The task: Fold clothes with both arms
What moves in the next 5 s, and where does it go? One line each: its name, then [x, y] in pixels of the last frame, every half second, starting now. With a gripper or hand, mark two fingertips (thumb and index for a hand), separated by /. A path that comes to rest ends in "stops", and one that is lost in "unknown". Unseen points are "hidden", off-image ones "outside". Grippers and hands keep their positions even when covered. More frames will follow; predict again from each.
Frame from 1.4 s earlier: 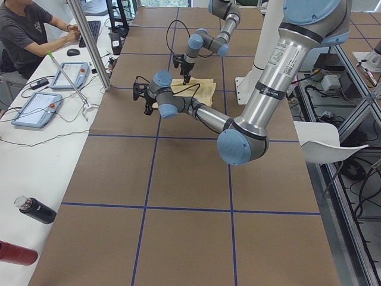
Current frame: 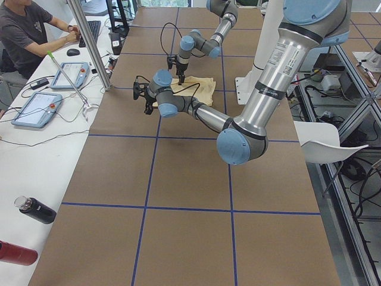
robot's left gripper: [146, 112]/[146, 98] [146, 113]/[146, 99] [146, 114]/[147, 100] [147, 114]/[147, 100] [147, 114]/[147, 100] [147, 115]/[148, 101] [147, 115]/[147, 101] [147, 115]/[147, 100] [147, 112]/[147, 98] [162, 96]/[161, 82] [181, 91]/[177, 76]
robot's right gripper: [180, 85]/[178, 76] [178, 82]/[176, 73] [179, 79]/[177, 70] [178, 74]/[176, 65] [170, 75]/[168, 67] [163, 81]/[162, 72] [163, 81]/[161, 72] [159, 75]/[158, 66] [159, 68]/[158, 60] [169, 63]/[170, 57] [182, 64]/[185, 60]

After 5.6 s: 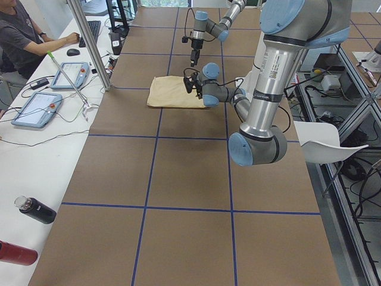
hand on the left: [56, 41]/[60, 42] [55, 38]/[58, 39] [53, 35]/[57, 36] [66, 30]/[70, 30] [84, 23]/[89, 22] [84, 23]/[89, 21] [84, 23]/[89, 21] [82, 24]/[87, 23] [64, 34]/[66, 34] [49, 43]/[46, 44] [48, 42]/[46, 44]
robot's left gripper: [196, 96]/[192, 83] [201, 103]/[197, 90] [204, 108]/[200, 95] [208, 109]/[204, 96] [209, 108]/[205, 97] [209, 107]/[206, 98] [209, 108]/[206, 99] [207, 103]/[207, 102] stops
robot's right gripper: [192, 67]/[195, 66] [193, 68]/[196, 66] [193, 68]/[197, 67] [194, 68]/[197, 67] [194, 68]/[197, 67] [194, 68]/[197, 67] [194, 68]/[197, 67] [195, 69]/[198, 67] [196, 75]/[201, 72] [199, 79]/[205, 76] [203, 82]/[210, 77]

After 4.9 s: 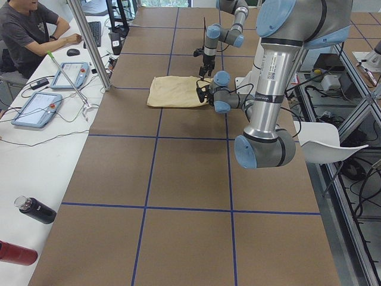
pale yellow garment: [181, 92] [181, 92] [181, 92] [181, 92] [181, 92] [181, 92] [181, 92] [181, 91] [185, 91] [191, 90] [190, 90]
robot's left gripper: [208, 101]/[207, 101] [208, 102]/[207, 101] [208, 102]/[207, 101] [208, 102]/[207, 101] [208, 101]/[208, 100] [208, 100]/[208, 99] [208, 99]/[208, 98] [209, 98]/[208, 98] [210, 98]/[210, 97] [220, 95]/[220, 95] [222, 92]/[222, 91]
robot's right gripper: [202, 81]/[209, 77] [206, 83]/[212, 78] [209, 84]/[215, 79] [208, 85]/[214, 80] [208, 85]/[214, 80] [209, 85]/[213, 82] [211, 84]/[211, 84] [211, 82]/[211, 82] [213, 77]/[214, 77] [218, 76]/[218, 76] [214, 73]/[215, 73]

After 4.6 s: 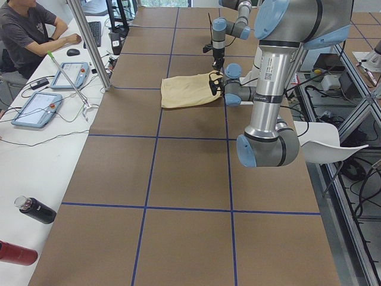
pale yellow garment: [192, 90] [189, 90] [186, 90] [183, 90] [179, 91] [178, 91] stops
hand on the left: [48, 42]/[46, 44] [48, 42]/[46, 44] [48, 42]/[46, 44] [48, 42]/[46, 44] [48, 42]/[46, 44] [48, 42]/[46, 44] [48, 42]/[46, 44] [47, 36]/[44, 37] [42, 20]/[39, 20] [38, 4]/[35, 3] [37, 1]/[34, 0]
robot's left gripper: [222, 94]/[222, 94] [221, 92]/[220, 91] [208, 88]/[208, 87] [190, 87]/[190, 87] [175, 93]/[175, 93] [171, 95]/[171, 95] [169, 95]/[169, 94] [169, 95]/[169, 95] [170, 98]/[168, 92] [166, 101]/[163, 88] [162, 104]/[160, 91]
robot's right gripper: [218, 75]/[219, 75] [212, 72]/[212, 71] [198, 66]/[198, 66] [183, 66]/[183, 66] [173, 71]/[173, 70] [168, 72]/[168, 72] [167, 73]/[167, 73] [167, 74]/[167, 74] [165, 74]/[168, 73] [161, 73]/[170, 71] [167, 79]/[172, 75]

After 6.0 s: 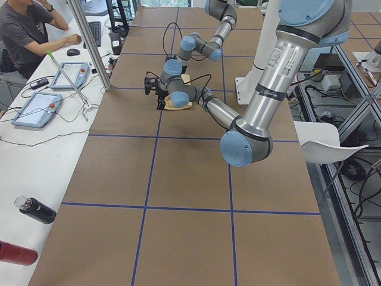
robot's left gripper: [158, 109]/[157, 95] [156, 112]/[156, 98] [156, 113]/[155, 99] [154, 114]/[153, 100] [150, 114]/[151, 100] [150, 114]/[150, 100] [150, 114]/[150, 100] [150, 115]/[151, 101] [150, 115]/[151, 101] [144, 119]/[147, 105] [132, 132]/[136, 117]
robot's right gripper: [175, 89]/[175, 81] [171, 93]/[171, 84] [160, 92]/[161, 84] [151, 87]/[152, 79] [153, 83]/[154, 76] [166, 88]/[167, 80] [169, 90]/[169, 81] [162, 91]/[162, 83] [156, 88]/[156, 80] [151, 73]/[153, 64] [155, 48]/[156, 41]

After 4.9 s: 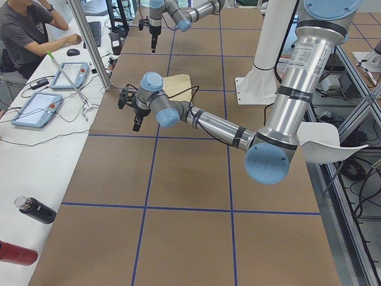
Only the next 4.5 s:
hand on the left: [36, 2]/[33, 1] [36, 2]/[33, 1] [36, 2]/[33, 1] [36, 2]/[33, 1] [36, 2]/[33, 1] [36, 2]/[33, 1] [36, 3]/[32, 1] [45, 9]/[43, 8] [68, 24]/[70, 25] [76, 29]/[79, 31]
robot's left gripper: [135, 130]/[139, 115] [127, 137]/[132, 121] [126, 150]/[132, 134] [125, 171]/[136, 155] [132, 192]/[145, 175] [143, 208]/[153, 188] [147, 212]/[157, 191] [151, 214]/[159, 193] stops
robot's right gripper: [154, 53]/[155, 46] [156, 40]/[158, 32] [157, 31]/[158, 23] [164, 16]/[165, 9] [174, 8]/[175, 3] [184, 8]/[185, 4] stops

